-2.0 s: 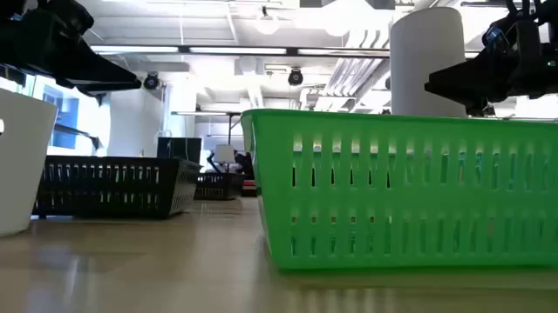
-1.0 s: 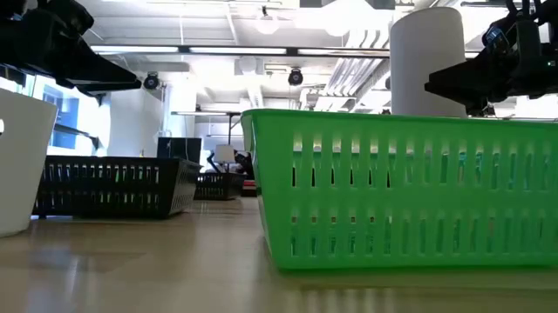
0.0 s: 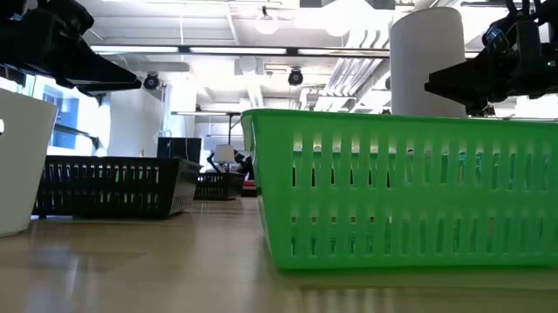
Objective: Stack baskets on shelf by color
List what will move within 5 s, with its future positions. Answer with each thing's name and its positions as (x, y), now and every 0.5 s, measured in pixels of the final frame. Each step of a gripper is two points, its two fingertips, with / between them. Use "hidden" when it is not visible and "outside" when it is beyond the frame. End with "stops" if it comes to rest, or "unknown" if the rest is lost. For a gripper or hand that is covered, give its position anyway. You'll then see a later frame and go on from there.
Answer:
robot's right gripper: (427, 80)/(423, 88) (427, 80)/(423, 88) (427, 80)/(423, 88) (426, 81)/(423, 88) (426, 79)/(423, 89) (427, 70)/(423, 80) (426, 58)/(423, 69) (428, 34)/(424, 51) (422, 63)/(419, 76) (445, 106)/(440, 118) (482, 137)/(474, 147)

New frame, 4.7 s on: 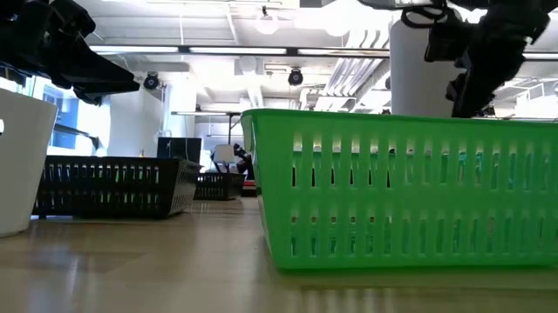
white plastic bin: hidden hidden hidden hidden hidden hidden (379, 88) (342, 59) (330, 46) (329, 63) (316, 95)
robot's right gripper: (461, 117)/(454, 129) (485, 149)/(477, 157) (494, 188)/(485, 189) (491, 203)/(490, 203) (457, 190)/(457, 190) (403, 140)/(403, 140) (360, 92)/(360, 92) (319, 64)/(319, 64) (315, 59)/(315, 59) (315, 68)/(315, 68) (308, 111)/(308, 111)

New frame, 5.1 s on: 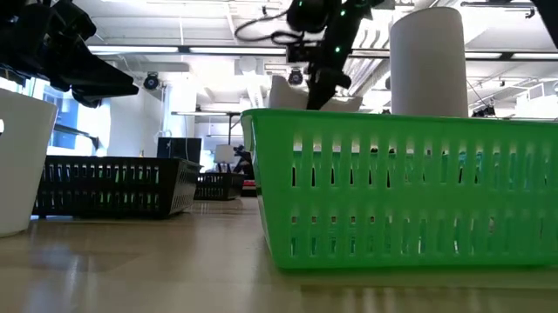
white plastic bin: (315, 104) (314, 130) hidden hidden hidden hidden hidden hidden hidden hidden hidden
robot's left gripper: (138, 91)/(133, 83) (138, 91)/(133, 83) (137, 93)/(132, 86) (137, 94)/(132, 87) (137, 94)/(132, 87) (135, 98)/(130, 92) (135, 98)/(130, 92) (134, 98)/(128, 91) (136, 87)/(130, 80) (144, 81)/(138, 75) (145, 102)/(134, 97)
robot's right gripper: (308, 119)/(308, 119) (318, 139)/(318, 139) (320, 155)/(320, 155) (321, 165)/(321, 165) (318, 158)/(318, 158) (318, 164)/(318, 164) (318, 165)/(318, 165) (320, 165)/(319, 164) (309, 132)/(310, 132) (300, 116)/(300, 116) (302, 112)/(302, 111)

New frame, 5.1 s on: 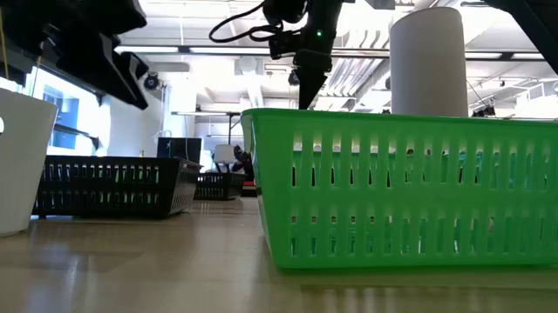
black slotted basket: (112, 187) (112, 187) (112, 187) (128, 172) (144, 157) (160, 142) (188, 125) (192, 120) (194, 117) (196, 112) (198, 119)
robot's left gripper: (145, 108)/(133, 104) (137, 149)/(125, 150) (130, 175)/(117, 178) (119, 188)/(118, 188) (146, 156)/(146, 156) (170, 131)/(170, 131) (190, 119)/(190, 119) (189, 112)/(189, 112) (186, 114)/(186, 114) (190, 108)/(190, 108) (193, 107)/(193, 107)
robot's right gripper: (302, 112)/(302, 111) (302, 112)/(302, 112) (302, 112)/(302, 112) (301, 112)/(302, 112) (309, 106)/(309, 107) (317, 82)/(316, 84) (330, 83)/(329, 85) (335, 70)/(335, 73) (352, 38)/(352, 40) (354, 35)/(357, 35) (375, 74)/(376, 70)

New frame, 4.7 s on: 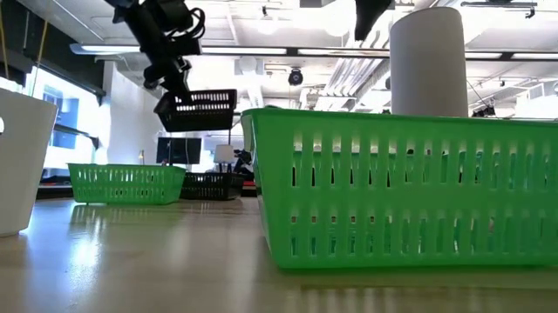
black slotted basket: (197, 110) (198, 124) (200, 138) (201, 152) (203, 159) (205, 165) (208, 172) (210, 179) (211, 183) stops
robot's left gripper: (192, 105)/(192, 105) (194, 114)/(194, 114) (206, 132)/(206, 132) (203, 146)/(203, 146) (204, 157)/(204, 157) (206, 156)/(206, 156) (208, 156)/(205, 156) (209, 156)/(208, 157) (220, 143)/(220, 142) (222, 111)/(222, 110) (216, 89)/(215, 87)
robot's right gripper: (358, 43)/(361, 43) (380, 82)/(381, 78) (380, 82)/(381, 78) (378, 79)/(379, 75) (377, 79)/(378, 75) (378, 79)/(379, 76) (378, 79)/(379, 76) (375, 79)/(376, 76) (377, 80)/(378, 78) (392, 76)/(391, 80) (436, 76)/(430, 82)

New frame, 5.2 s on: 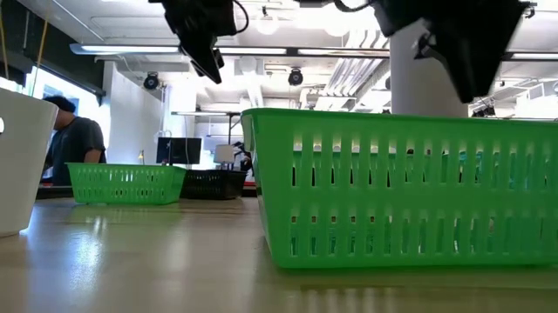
green slotted basket: hidden hidden hidden hidden hidden (481, 70) (438, 36) (391, 3) (401, 13) (425, 31) (441, 56)
green slotted basket: (415, 189) (415, 189) (415, 189) (415, 189) (415, 189) (415, 189) (415, 189) (415, 189) (415, 189) (415, 189) (427, 189)
robot's left gripper: (218, 82)/(217, 79) (220, 76)/(218, 73) (219, 77)/(218, 74) (206, 97)/(204, 94) (200, 73)/(199, 70) (166, 79)/(164, 77) (157, 85)/(155, 82) stops
robot's right gripper: (479, 98)/(468, 103) (536, 137)/(517, 138) (552, 188)/(534, 183) outside (522, 151)/(522, 151) (473, 84)/(473, 84) (409, 30)/(409, 30) outside (363, 25)/(363, 25) (366, 62)/(366, 62) (379, 98)/(379, 98)

